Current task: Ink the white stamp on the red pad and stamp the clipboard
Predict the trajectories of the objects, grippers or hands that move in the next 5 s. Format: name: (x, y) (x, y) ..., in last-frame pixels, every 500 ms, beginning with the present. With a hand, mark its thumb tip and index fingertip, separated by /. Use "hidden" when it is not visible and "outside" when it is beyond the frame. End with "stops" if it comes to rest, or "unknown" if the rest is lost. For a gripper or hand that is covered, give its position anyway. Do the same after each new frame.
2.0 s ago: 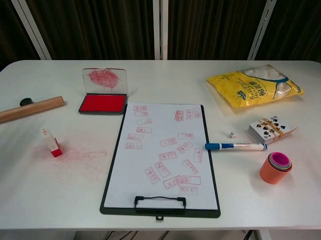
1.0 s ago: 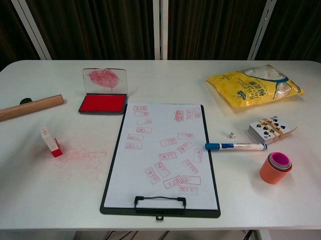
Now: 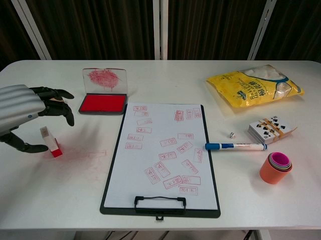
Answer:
white stamp with red base: (52, 143) (52, 139) (52, 137) (53, 136) (53, 136) (52, 135) (61, 123) (83, 98) (97, 94) (99, 94) (100, 97)
silver and black robot hand: (47, 148)/(72, 125) (51, 145)/(69, 127) (45, 143)/(61, 127) (50, 139)/(60, 131) (50, 139)/(56, 132) (50, 138)/(53, 130) (60, 124)/(61, 117) (83, 98)/(84, 91) (98, 93)/(99, 86) (101, 93)/(102, 87) (102, 97)/(103, 90)

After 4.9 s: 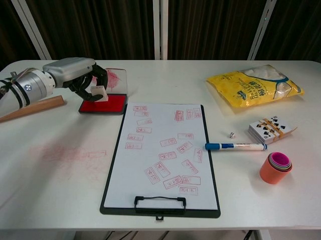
white stamp with red base: (100, 97) (100, 97) (100, 94) (121, 89) (137, 124) (131, 143) (130, 145) (132, 147) (132, 149) (131, 148) (102, 108)
silver and black robot hand: (102, 97)/(103, 90) (102, 97)/(103, 91) (102, 94)/(103, 87) (122, 89)/(122, 80) (139, 125)/(140, 117) (133, 145)/(134, 136) (132, 147)/(134, 139) (134, 150)/(135, 141) (134, 152)/(135, 143) (133, 152)/(135, 143) (105, 113)/(105, 100)

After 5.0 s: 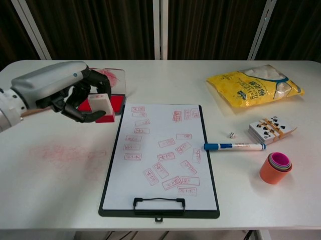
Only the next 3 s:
white stamp with red base: (102, 108) (46, 134) (49, 147) stops
silver and black robot hand: (105, 113)/(105, 100) (49, 137)/(50, 127) (51, 151)/(52, 140) (53, 151)/(54, 142) (51, 149)/(61, 139) (47, 149)/(56, 135) outside

